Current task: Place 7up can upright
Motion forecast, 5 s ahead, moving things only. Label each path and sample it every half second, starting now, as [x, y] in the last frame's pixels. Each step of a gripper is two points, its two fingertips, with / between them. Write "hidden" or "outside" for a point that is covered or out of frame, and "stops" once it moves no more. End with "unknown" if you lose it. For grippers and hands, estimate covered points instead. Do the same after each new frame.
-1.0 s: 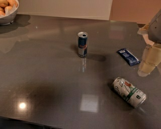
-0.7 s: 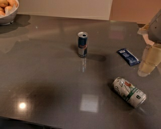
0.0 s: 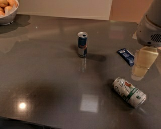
white and green 7up can: [129, 92] [129, 92] [129, 92] [129, 92] [129, 92] [129, 92] [129, 92] [129, 92] [130, 91] [123, 84] [117, 77]
robot gripper with beige fingers: [136, 79]/[134, 37] [127, 88]/[131, 46] [121, 97]/[130, 56] [119, 102]/[131, 63] [118, 103]/[131, 67] [116, 101]/[130, 68] [114, 99]/[129, 70] [115, 95]/[127, 75] [116, 91]/[125, 81] [111, 86]/[119, 74] [106, 79]/[113, 68]

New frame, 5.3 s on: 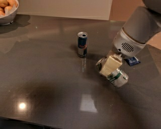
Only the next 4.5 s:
white and green 7up can: [112, 72] [112, 71] [113, 71] [113, 71] [115, 73] [115, 74] [116, 75] [116, 76] [117, 78] [119, 79]
robot gripper with beige fingers: [102, 75]/[108, 63] [104, 74]/[109, 61] [105, 74]/[109, 60] [107, 74]/[109, 59] [110, 76]/[111, 60] [111, 78]/[112, 61] [112, 79]/[113, 62] [113, 80]/[114, 63] [116, 87]/[115, 62] [121, 96]/[118, 58]

